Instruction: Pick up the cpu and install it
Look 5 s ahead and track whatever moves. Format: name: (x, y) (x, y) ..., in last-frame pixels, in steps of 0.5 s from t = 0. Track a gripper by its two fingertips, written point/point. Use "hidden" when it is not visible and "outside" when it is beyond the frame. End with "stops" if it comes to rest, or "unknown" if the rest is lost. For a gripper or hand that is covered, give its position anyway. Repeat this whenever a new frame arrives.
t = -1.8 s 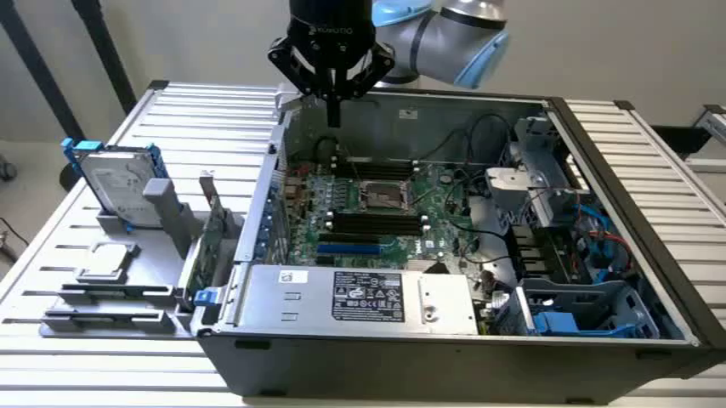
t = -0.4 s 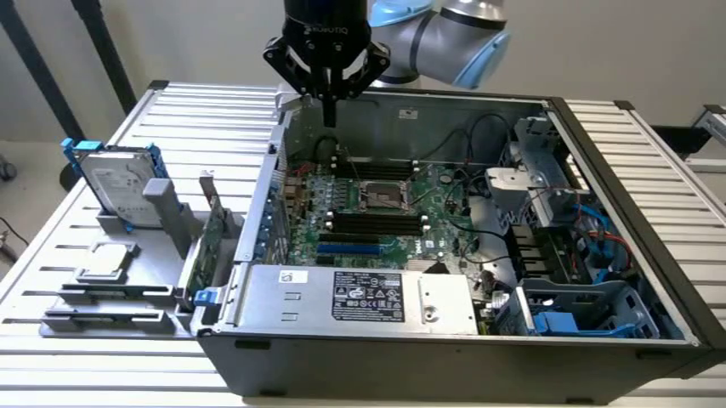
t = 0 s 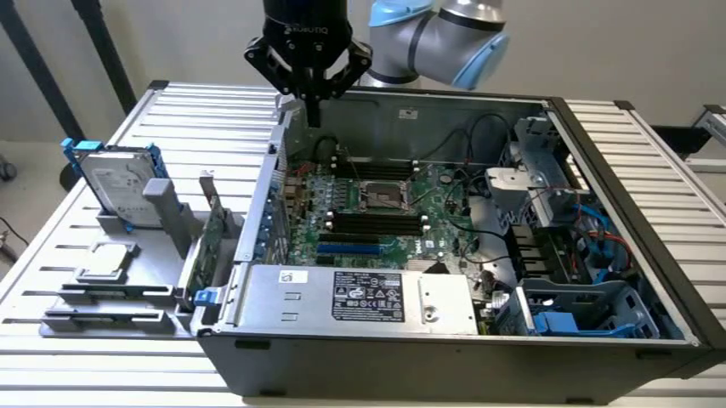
gripper: (314, 123)/(313, 123) (294, 123)/(294, 123) (275, 123)/(274, 123) (255, 123)/(255, 123) (235, 123)/(235, 123) (216, 123)/(215, 123) (196, 123)/(195, 123) (176, 123)/(175, 123) (155, 124)/(155, 124) (135, 125)/(134, 125) (114, 127)/(113, 127)

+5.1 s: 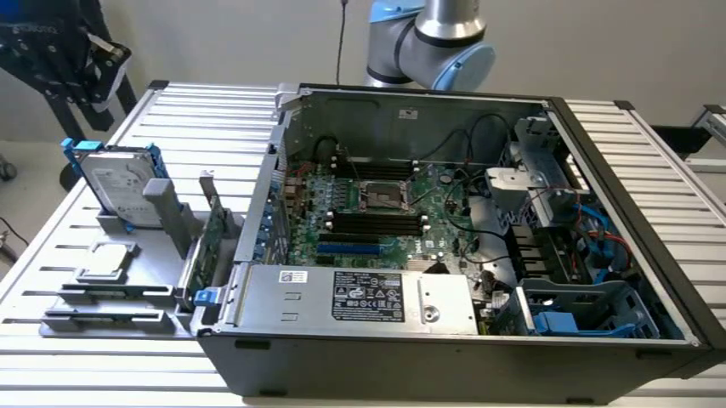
gripper: (110, 127)/(109, 127) (89, 128)/(88, 128) (67, 129)/(67, 129) (56, 130)/(56, 130) (56, 130)/(56, 130) (56, 130)/(56, 130) (60, 131)/(53, 130) (69, 132)/(43, 130) (74, 137)/(35, 134) (73, 145)/(34, 142) (75, 152)/(36, 149)

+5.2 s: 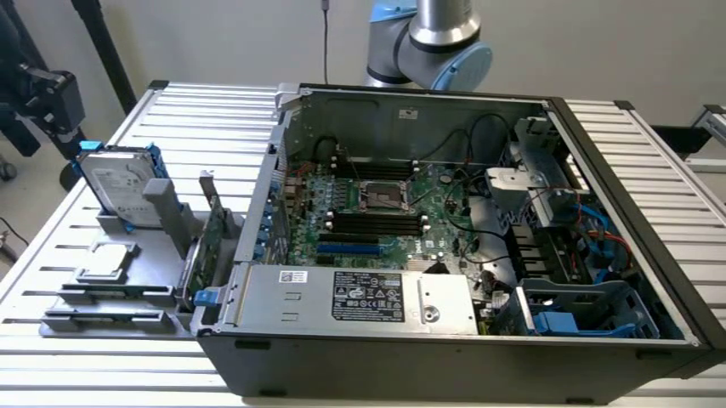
gripper: (77, 155)/(38, 152) (80, 162)/(42, 159) (81, 170)/(43, 167) (82, 181)/(44, 178) (82, 191)/(45, 188) (85, 200)/(47, 197) (94, 205)/(44, 203) (98, 210)/(48, 209) (102, 215)/(53, 214) (105, 220)/(57, 220) (109, 225)/(60, 225)

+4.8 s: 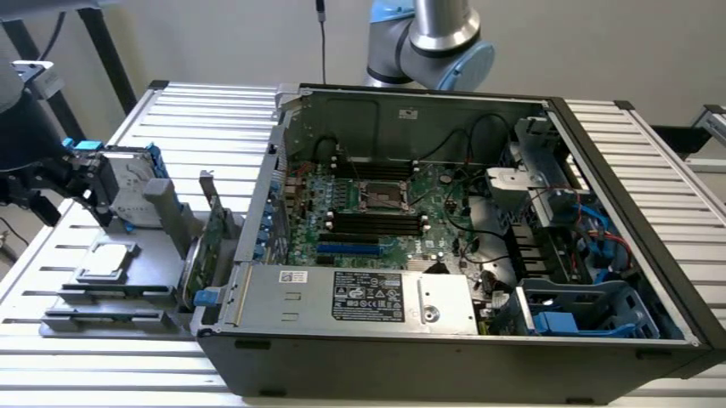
gripper: (107, 223)/(59, 223) (110, 227)/(63, 228) (113, 232)/(66, 233) (116, 237)/(70, 237) (119, 241)/(73, 242) (120, 245)/(75, 246) (122, 250)/(77, 250) (123, 253)/(79, 254) (125, 257)/(82, 258) stops

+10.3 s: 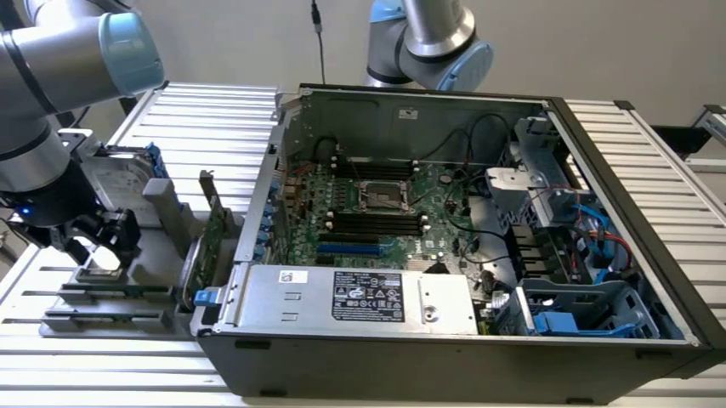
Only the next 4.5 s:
square silver CPU chip: (105, 260) (105, 260) (105, 260) (105, 260) (104, 256) (103, 253) (100, 247) (94, 237) (88, 226) (83, 215)
gripper: (129, 264)/(87, 263) (128, 265)/(88, 264) (125, 265)/(93, 264) (125, 265)/(93, 264) (125, 264)/(92, 264) (123, 262)/(90, 261) (119, 256)/(86, 255) (113, 246)/(79, 245) (108, 235)/(73, 234) (105, 223)/(68, 222)

